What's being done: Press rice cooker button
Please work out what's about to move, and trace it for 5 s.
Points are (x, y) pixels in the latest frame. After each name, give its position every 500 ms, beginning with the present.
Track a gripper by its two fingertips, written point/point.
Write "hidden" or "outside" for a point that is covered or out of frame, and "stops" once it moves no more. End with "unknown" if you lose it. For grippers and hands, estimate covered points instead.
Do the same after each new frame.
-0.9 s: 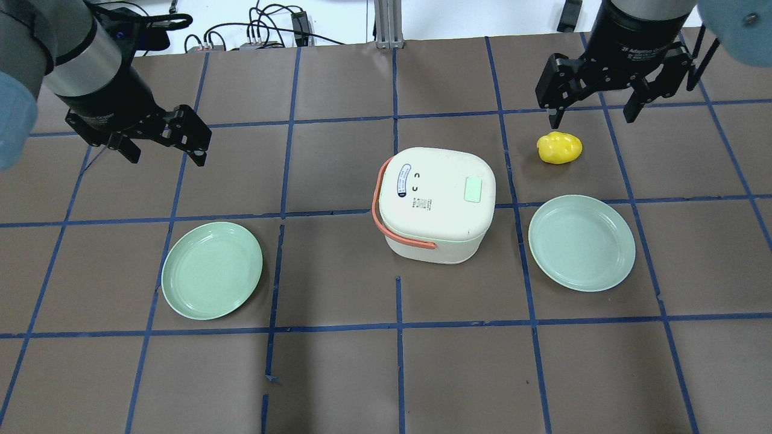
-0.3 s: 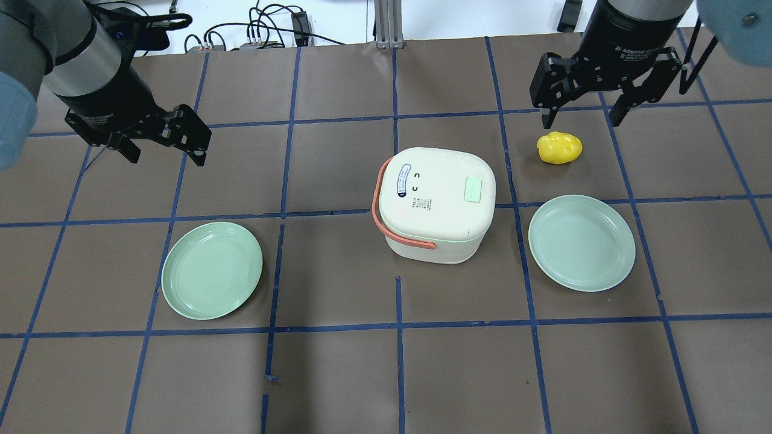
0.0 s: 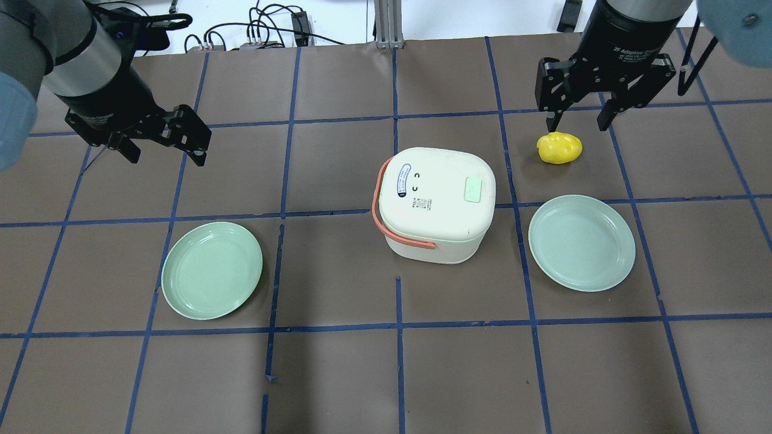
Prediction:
robot's right gripper: (549, 125)/(604, 124) (562, 132)/(569, 132) (545, 134)/(546, 134) (500, 155)/(500, 155) (479, 171)/(480, 171) (476, 176)/(476, 176) (481, 171)/(482, 171) (483, 171)/(483, 171) (483, 173)/(483, 173) (481, 176)/(481, 176) (476, 182)/(476, 182)

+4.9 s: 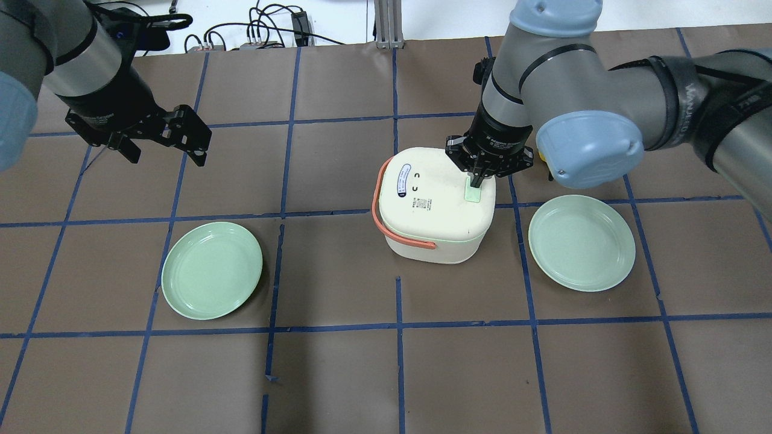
white rice cooker lid: (437, 193) (437, 193) (437, 193) (438, 193) (438, 189) (423, 169) (393, 157) (386, 156) stops
robot's right gripper: (476, 181)/(476, 181) (476, 184)/(476, 184) (475, 186)/(475, 186) (475, 186)/(475, 187) (474, 178)/(474, 178) (494, 141)/(500, 141) (541, 110)/(573, 110) (546, 107)/(616, 108) (550, 112)/(619, 114) (553, 107)/(622, 108) (549, 104)/(617, 106)

